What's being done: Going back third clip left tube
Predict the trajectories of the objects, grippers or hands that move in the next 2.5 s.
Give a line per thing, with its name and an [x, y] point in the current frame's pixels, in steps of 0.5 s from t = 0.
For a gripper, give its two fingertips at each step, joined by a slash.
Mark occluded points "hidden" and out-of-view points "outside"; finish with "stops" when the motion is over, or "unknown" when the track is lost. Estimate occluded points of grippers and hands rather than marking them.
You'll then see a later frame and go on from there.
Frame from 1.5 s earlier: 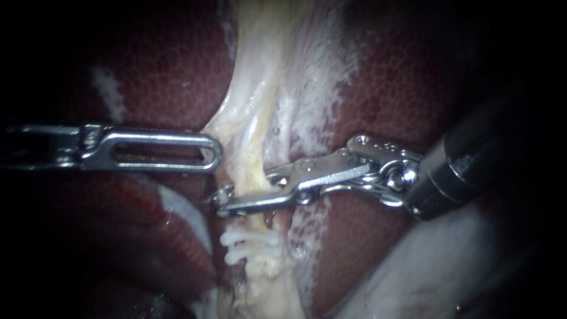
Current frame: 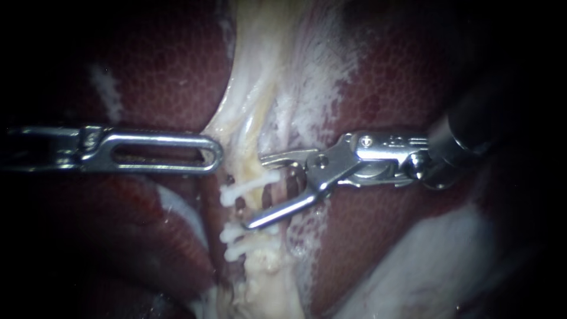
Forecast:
white surgical clip: [250, 187] [252, 188] [254, 190] [257, 190] [268, 188] [278, 186]
pale yellowish duct: [246, 174] [249, 174] [251, 175] [255, 175] [266, 175] [276, 175]
left gripper: [221, 153]/[218, 157] [222, 153]/[218, 157] [222, 153]/[219, 157] [227, 153]/[223, 156] [244, 152]/[240, 155] [260, 153]/[256, 157]
right gripper: [246, 226]/[233, 165] [289, 217]/[277, 156] [333, 207]/[320, 148] [352, 208]/[340, 148] [355, 210]/[342, 150] [355, 212]/[343, 152]

